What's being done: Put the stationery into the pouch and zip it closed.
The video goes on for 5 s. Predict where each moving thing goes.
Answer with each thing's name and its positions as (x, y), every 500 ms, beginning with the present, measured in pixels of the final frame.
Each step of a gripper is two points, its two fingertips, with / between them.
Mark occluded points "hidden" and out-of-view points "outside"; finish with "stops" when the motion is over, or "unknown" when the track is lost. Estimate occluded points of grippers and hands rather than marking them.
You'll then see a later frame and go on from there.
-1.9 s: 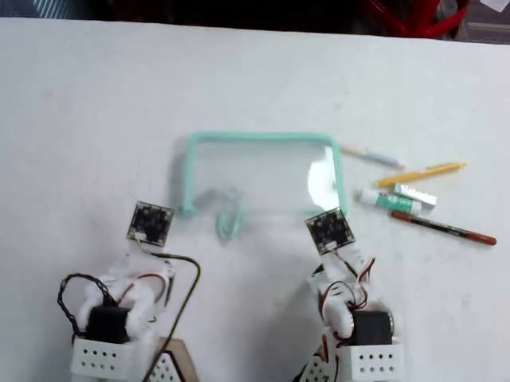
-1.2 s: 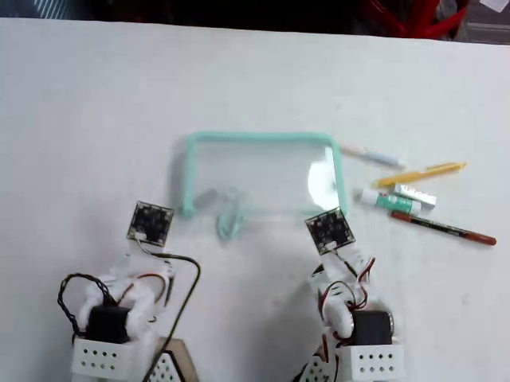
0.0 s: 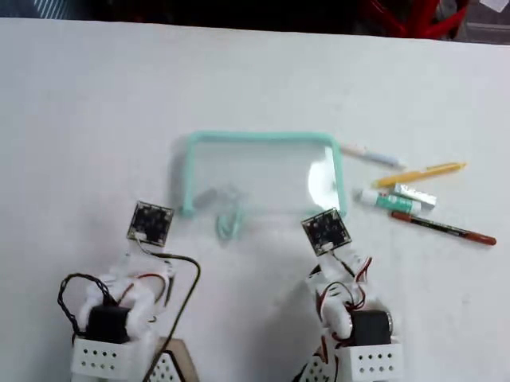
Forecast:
clear pouch with teal trim: (264, 176) (264, 176) (264, 176) (264, 176) (264, 176) (268, 176) (273, 177) (273, 184) (268, 162) (263, 134) (275, 165)
left gripper: (147, 247)/(153, 249) (136, 224)/(166, 230) (137, 204)/(184, 213) (155, 191)/(207, 199) (174, 177)/(230, 185) (187, 168)/(244, 177) (197, 163)/(246, 174) (208, 167)/(224, 171) (222, 148)/(230, 151) (236, 123)/(241, 127) (250, 148)/(255, 152)
right gripper: (324, 255)/(331, 252) (324, 255)/(331, 252) (324, 255)/(331, 252) (324, 255)/(331, 252) (324, 255)/(331, 252) (324, 255)/(331, 252) (324, 255)/(331, 252) (324, 255)/(331, 252) (324, 255)/(331, 252) (324, 255)/(331, 252) (359, 241)/(381, 240)

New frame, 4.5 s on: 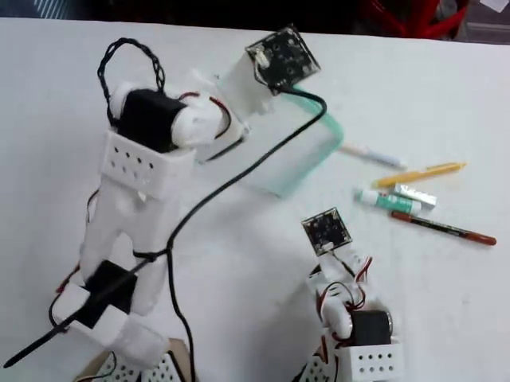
clear pouch with teal trim: (263, 134) (275, 165) (287, 196) (296, 222) (289, 227) (290, 232) (296, 238) (301, 243) (291, 217) (311, 216) (295, 214)
left gripper: (236, 123)/(241, 127) (250, 148)/(255, 152) (264, 172)/(268, 177) (271, 194)/(275, 199) (249, 207)/(253, 213) (241, 214)/(246, 219) (243, 216)/(249, 221) (245, 219)/(251, 224) (177, 163)/(216, 208) (174, 158)/(218, 197) (197, 199)/(246, 234)
right gripper: (324, 255)/(331, 252) (359, 241)/(381, 240) (393, 227)/(430, 227) (403, 218)/(453, 212) (314, 223)/(364, 186) (278, 223)/(319, 183) (279, 220)/(302, 197) (279, 216)/(284, 210) (312, 196)/(323, 187) (325, 183)/(336, 177) (319, 168)/(330, 164)

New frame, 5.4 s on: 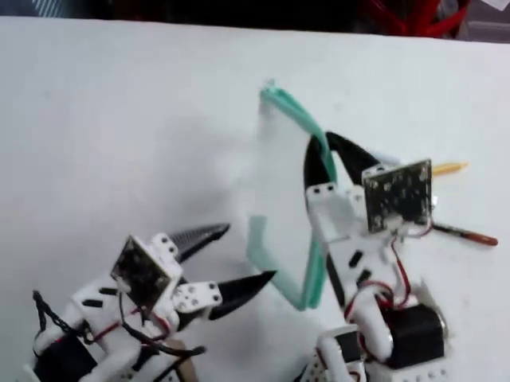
clear pouch with teal trim: (293, 197) (266, 206) (268, 222) (268, 225) (268, 227) (268, 227) (267, 228) (268, 228) (276, 226) (282, 226) (287, 224)
left gripper: (229, 225)/(277, 271) (220, 201)/(265, 236) (194, 179)/(237, 199) (197, 185)/(245, 212) (200, 190)/(251, 223) (201, 188)/(253, 226) (202, 187)/(255, 229) (205, 184)/(258, 230) (216, 176)/(266, 228) (228, 172)/(275, 232) (228, 188)/(266, 220)
right gripper: (314, 135)/(326, 132) (280, 136)/(291, 132) (261, 181)/(271, 172) (262, 216)/(270, 203) (264, 244)/(270, 229) (271, 244)/(275, 230) (277, 245)/(280, 231) (283, 247)/(284, 232) (285, 250)/(288, 235) (288, 254)/(290, 240) (310, 235)/(314, 221)

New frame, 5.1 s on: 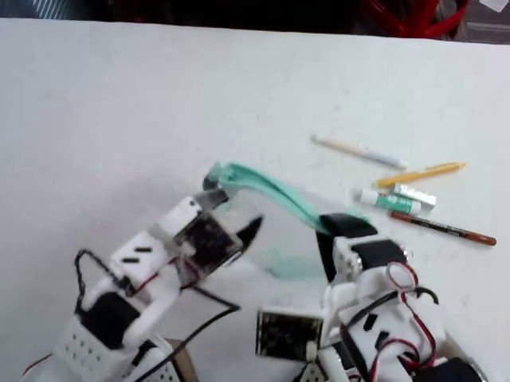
clear pouch with teal trim: (288, 223) (285, 215) (301, 222) (309, 230) (312, 229) (312, 229) (312, 229) (312, 229) (312, 228) (317, 223) (317, 220)
left gripper: (227, 191)/(263, 216) (228, 199)/(235, 205) (206, 200)/(225, 214) (185, 189)/(227, 218) (138, 159)/(182, 172) (212, 196)/(258, 233) (225, 190)/(253, 210) (240, 192)/(269, 216) (231, 184)/(265, 209) (242, 168)/(274, 194) (265, 177)/(269, 181)
right gripper: (316, 229)/(320, 216) (308, 213)/(316, 201) (335, 239)/(341, 226) (346, 257)/(354, 244) (346, 265)/(355, 251) (346, 265)/(355, 251) (346, 265)/(355, 251) (346, 265)/(355, 251) (346, 265)/(355, 251) (347, 264)/(358, 251) (342, 264)/(352, 250)

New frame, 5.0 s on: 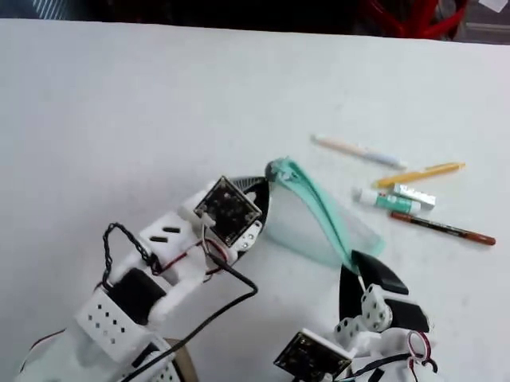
clear pouch with teal trim: (317, 220) (315, 221) (313, 212) (318, 199) (324, 194) (326, 195) (325, 195) (323, 196) (312, 193) (304, 190) (302, 188)
left gripper: (265, 177)/(269, 181) (216, 170)/(220, 173) (214, 188)/(231, 196) (250, 210)/(284, 243) (256, 225)/(294, 266) (247, 221)/(283, 257) (245, 216)/(280, 249) stops
right gripper: (342, 264)/(352, 250) (346, 259)/(357, 248) (349, 231)/(359, 224) (354, 168)/(363, 164) (367, 156)/(380, 155) (368, 170)/(393, 172) (359, 178)/(392, 180) (353, 183)/(389, 186) (342, 181)/(378, 185) (340, 179)/(367, 182) (346, 167)/(367, 169)

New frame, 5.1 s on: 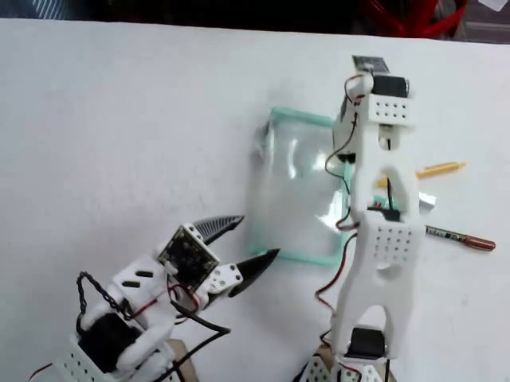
clear pouch with teal trim: (302, 187) (302, 187) (302, 187) (294, 197) (286, 207) (284, 208) (284, 208) (286, 213) (282, 225) (282, 228) (282, 229)
left gripper: (245, 216)/(280, 249) (245, 216)/(280, 249) (247, 215)/(282, 247) (245, 213)/(281, 245) (243, 212)/(279, 243) (246, 211)/(276, 235) (247, 211)/(272, 231) (247, 211)/(271, 230) (247, 211)/(271, 230) (244, 206)/(268, 224) (242, 204)/(266, 221)
right gripper: (347, 162)/(368, 165) (343, 144)/(369, 142) (380, 154)/(397, 155) (366, 154)/(387, 150) (351, 154)/(377, 144) (332, 155)/(359, 146) (307, 159)/(327, 139) (300, 169)/(309, 137) (302, 167)/(307, 146) (302, 170)/(307, 138) (298, 165)/(315, 142)

